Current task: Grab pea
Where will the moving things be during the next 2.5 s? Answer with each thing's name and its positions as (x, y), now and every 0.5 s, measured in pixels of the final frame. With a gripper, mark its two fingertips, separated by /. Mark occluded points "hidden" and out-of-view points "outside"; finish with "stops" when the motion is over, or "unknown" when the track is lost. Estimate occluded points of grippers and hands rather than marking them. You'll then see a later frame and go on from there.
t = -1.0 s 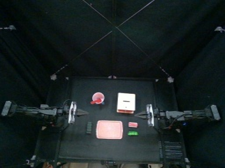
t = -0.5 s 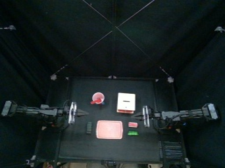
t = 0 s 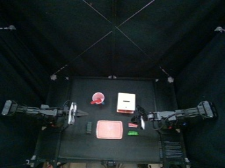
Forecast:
right gripper: (131, 121)/(131, 120) (135, 125)/(134, 124) (134, 128)/(135, 126) (134, 132)/(136, 128) (133, 135)/(135, 129) (133, 136)/(135, 130)

